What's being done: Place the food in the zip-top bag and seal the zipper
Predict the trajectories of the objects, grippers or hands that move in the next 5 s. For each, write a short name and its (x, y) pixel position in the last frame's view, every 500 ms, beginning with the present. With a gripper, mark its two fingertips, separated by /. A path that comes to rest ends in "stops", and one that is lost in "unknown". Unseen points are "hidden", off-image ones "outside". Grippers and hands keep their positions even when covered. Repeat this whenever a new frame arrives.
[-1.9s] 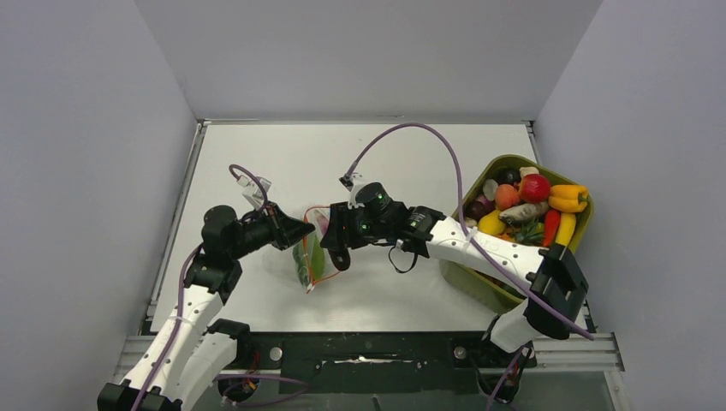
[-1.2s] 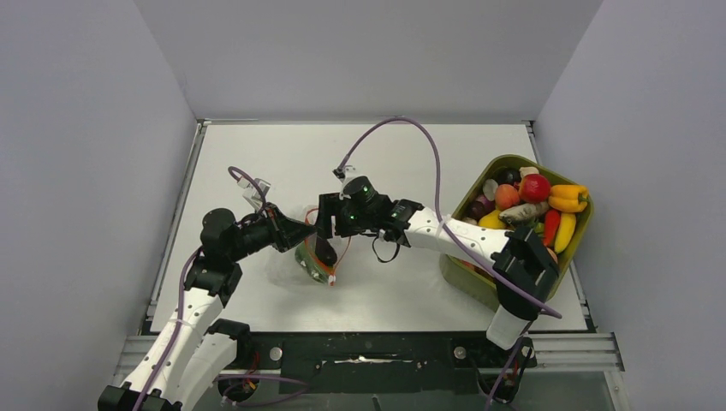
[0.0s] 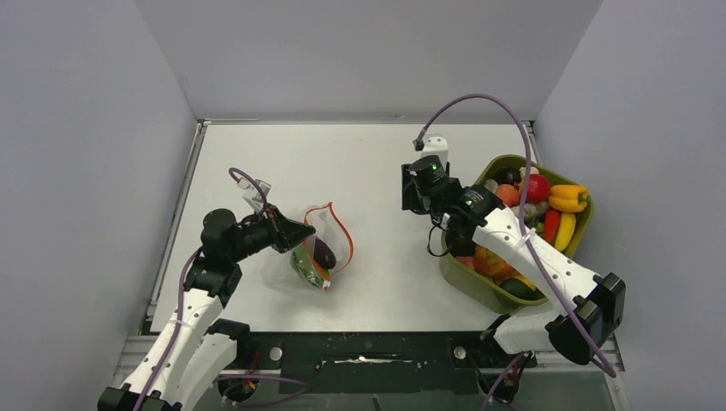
red and yellow apple: (534, 187) (534, 187) hidden hidden hidden hidden hidden (461, 179) (394, 194) (342, 227) (327, 238)
right gripper: (404, 202)/(411, 212) (457, 185)/(475, 191) (492, 178)/(514, 181) (507, 176)/(531, 179) (514, 181)/(540, 184) (511, 180)/(536, 183) (500, 174)/(525, 178) (448, 179)/(472, 186) (387, 187)/(398, 206) (336, 221)/(350, 241) (321, 232)/(338, 248)

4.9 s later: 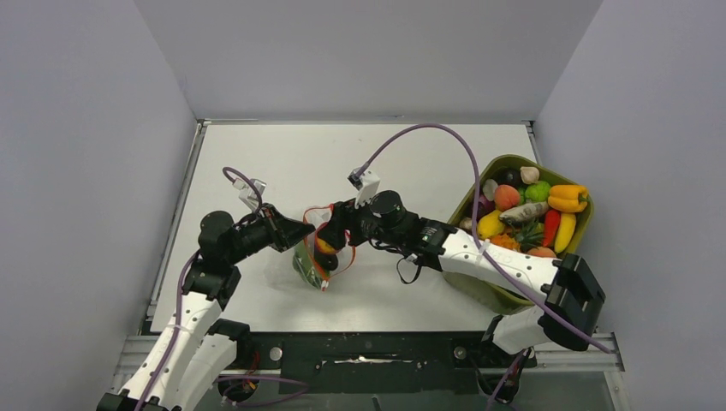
red and yellow apple: (329, 238) (317, 236) (297, 247) stops
right gripper: (321, 232)/(338, 249) (323, 232)/(338, 248) (343, 228)/(356, 244) (397, 199)/(406, 211) (448, 185)/(466, 192) (475, 187)/(499, 191) (487, 191)/(513, 193) (489, 193)/(514, 196) (491, 192)/(514, 195) (477, 185)/(500, 189) (438, 175)/(447, 189)

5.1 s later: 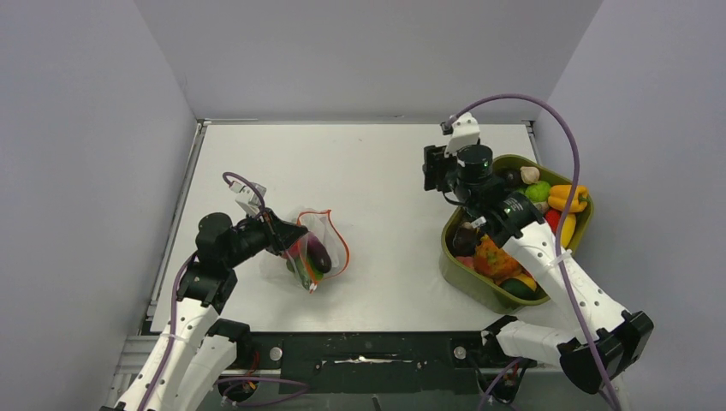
orange-pink peach: hidden (366, 198) (341, 219) (320, 236) (315, 231) stops
right gripper: (427, 173)/(430, 190) (360, 202)/(376, 226) (336, 223)/(351, 242) (316, 238)/(330, 255) (314, 230)/(328, 249) (340, 218)/(353, 237) (384, 205)/(394, 217) (426, 198)/(440, 210) (460, 203)/(476, 215) (471, 207)/(488, 218) (474, 209)/(491, 219)

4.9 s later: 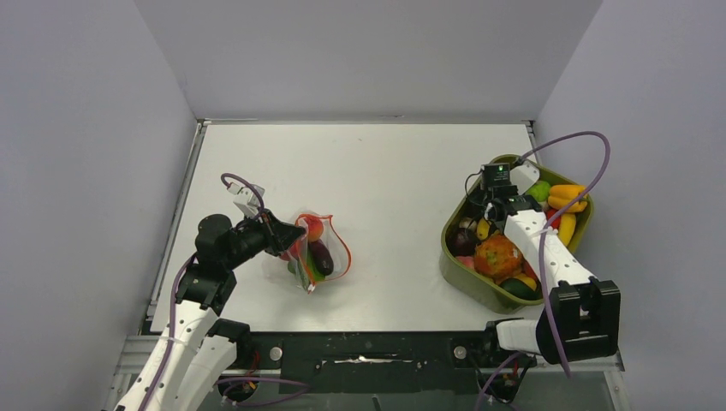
right gripper: (474, 209)/(491, 219) (476, 208)/(493, 219) (478, 208)/(495, 221) (478, 209)/(494, 223) (478, 206)/(494, 222) (479, 205)/(495, 220) (476, 208)/(493, 223) (472, 211)/(490, 227) (470, 212)/(489, 228) (484, 202)/(500, 220) (500, 197)/(511, 217)

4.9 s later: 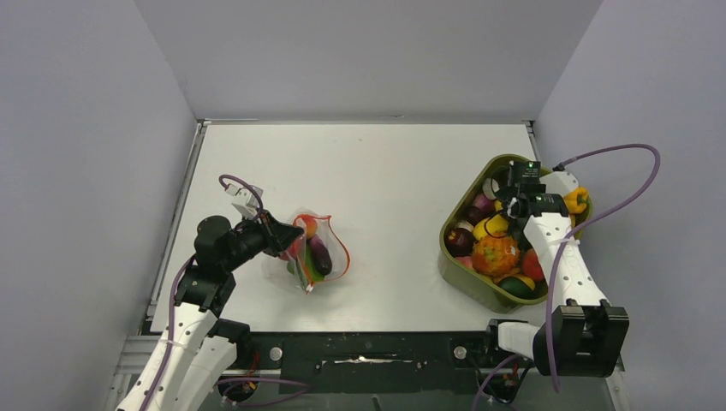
grey toy fish: hidden hidden hidden hidden hidden (473, 158) (385, 179) (316, 212) (313, 221) (318, 229) (322, 229)
right gripper: (500, 196)/(512, 217) (500, 199)/(510, 216) (501, 199)/(510, 213) (495, 192)/(503, 207) (475, 189)/(483, 202) (444, 179)/(452, 192) (375, 211)/(387, 211) (320, 249)/(336, 236) (317, 257)/(330, 242) (322, 254)/(334, 242) (324, 243)/(335, 233)

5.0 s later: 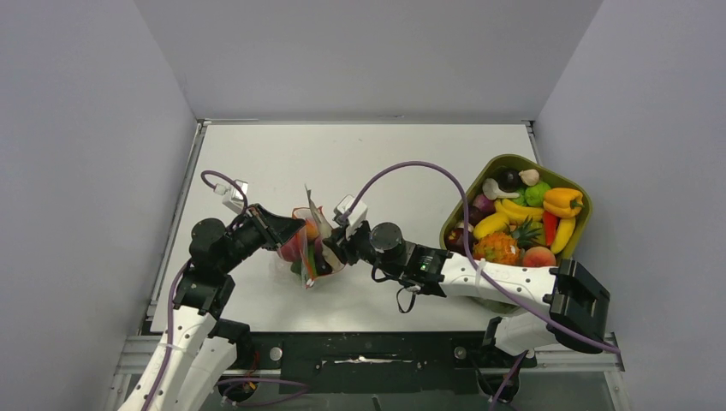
dark purple eggplant: (321, 260) (329, 252) (329, 253) (327, 258) (327, 260) (329, 261) (336, 258) (311, 273) (333, 258) (337, 256) (328, 263)
green leafy vegetable: (309, 266) (316, 261) (316, 263) (309, 266) (310, 267) (312, 267) (317, 265) (296, 265) (318, 266) (323, 269) (314, 269)
grey toy fish: (322, 229) (325, 219) (322, 225) (321, 233) (322, 237) (322, 246) (333, 243) (311, 254) (327, 242) (327, 239) (315, 249)
right gripper: (324, 242)/(335, 233) (326, 222)/(333, 230) (323, 227)/(329, 237) (320, 246)/(329, 263) (333, 222)/(346, 240) (321, 208)/(328, 221) (336, 204)/(342, 215) (321, 217)/(326, 227) (333, 206)/(337, 214) (331, 208)/(335, 214) (321, 229)/(326, 235)

